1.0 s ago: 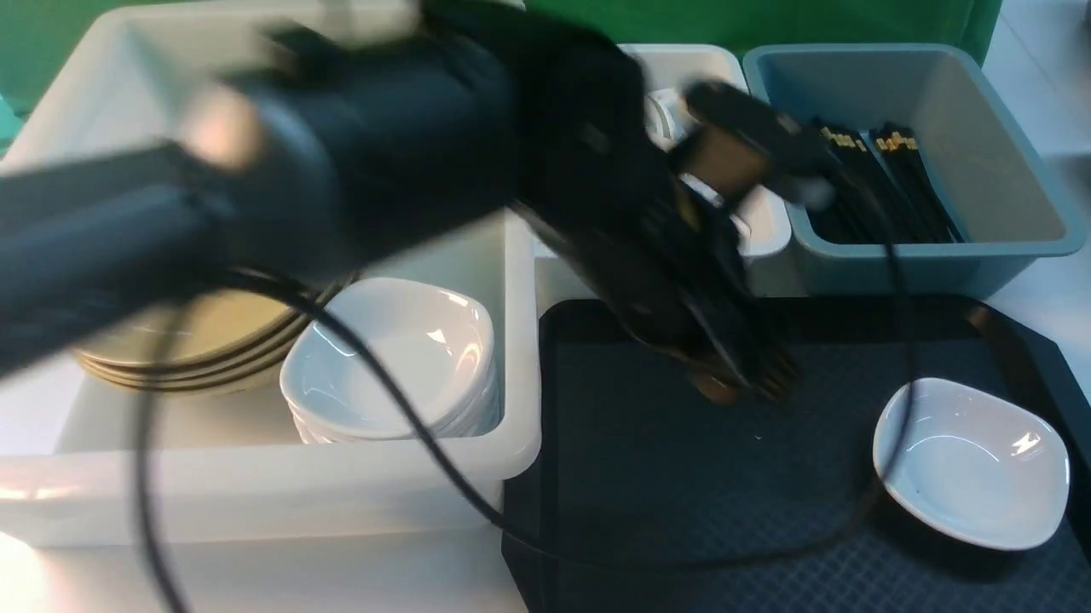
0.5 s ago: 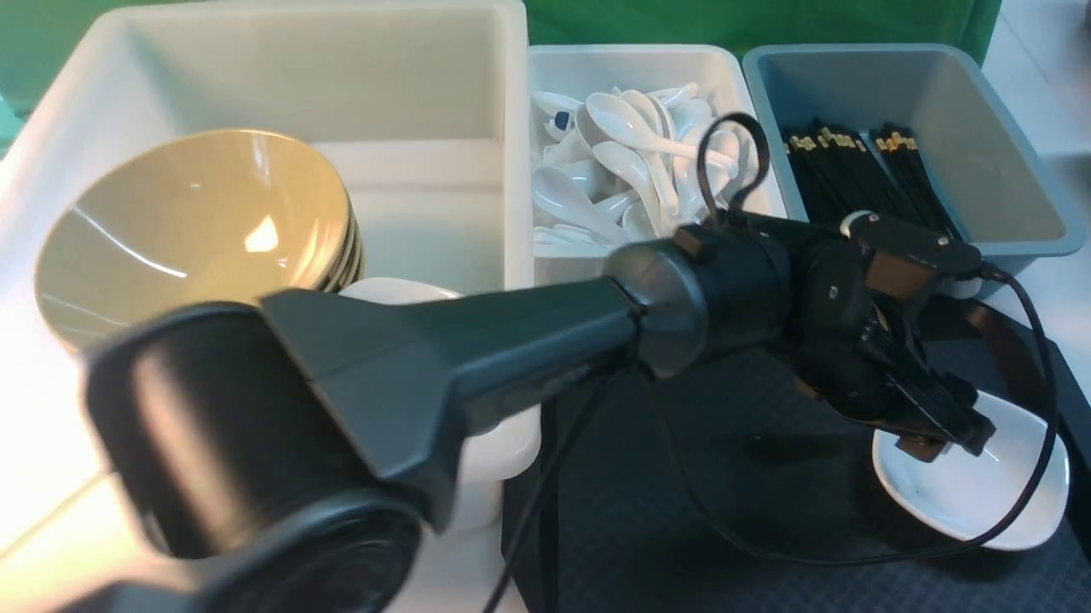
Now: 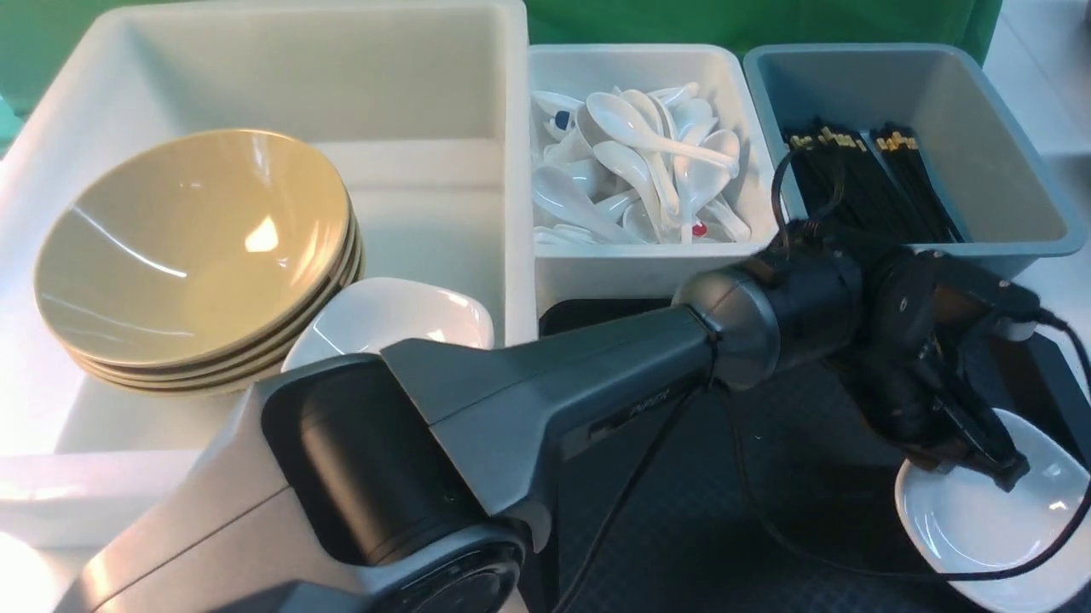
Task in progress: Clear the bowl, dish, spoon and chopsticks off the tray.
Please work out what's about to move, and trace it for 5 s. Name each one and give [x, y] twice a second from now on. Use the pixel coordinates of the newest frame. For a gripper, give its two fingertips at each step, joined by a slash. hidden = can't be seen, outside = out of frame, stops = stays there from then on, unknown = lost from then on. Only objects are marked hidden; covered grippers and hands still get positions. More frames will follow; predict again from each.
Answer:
small white dish: [997, 513] [755, 255] [620, 292] [485, 328] [385, 354] stops
robot's left gripper: [949, 459]/[958, 465] [695, 184]/[698, 185] [319, 257]/[321, 257] [308, 297]/[359, 317] [104, 286]/[173, 305] [53, 474]/[54, 474] [28, 447]/[29, 447] stops
robot's right gripper: outside outside [761, 361]/[764, 354] [735, 390]/[738, 383] [803, 366]/[807, 359] [982, 316]/[988, 308] [1009, 298]/[1015, 290] [1014, 312]/[1020, 304] outside outside outside

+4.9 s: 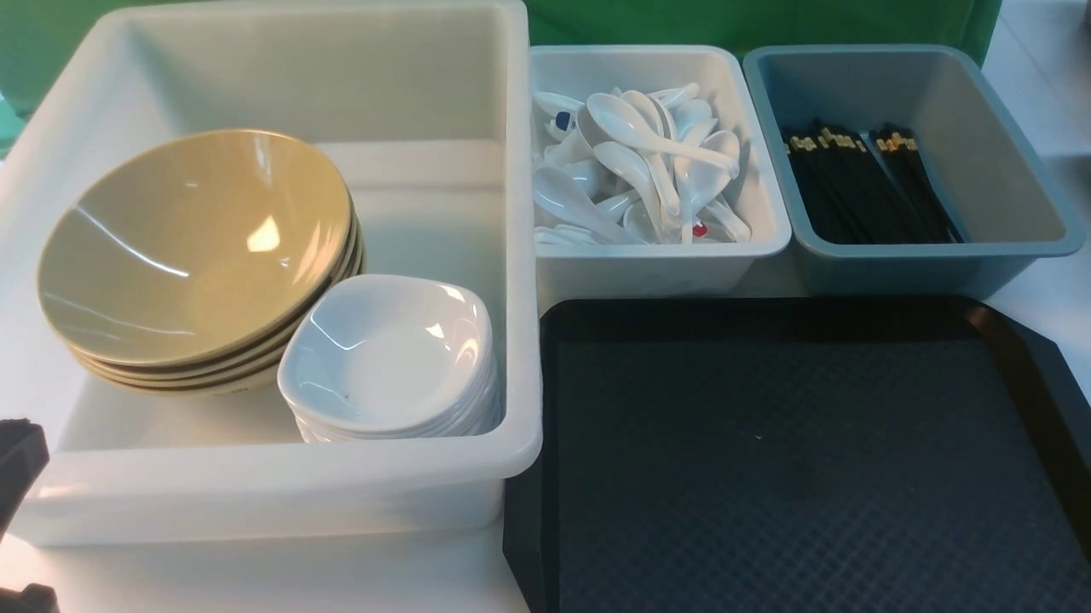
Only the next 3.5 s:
robot's left gripper: [29, 450]/[29, 450] [29, 450]/[29, 450] [56, 470]/[56, 470] [13, 503]/[13, 503] [50, 556]/[50, 556] stops

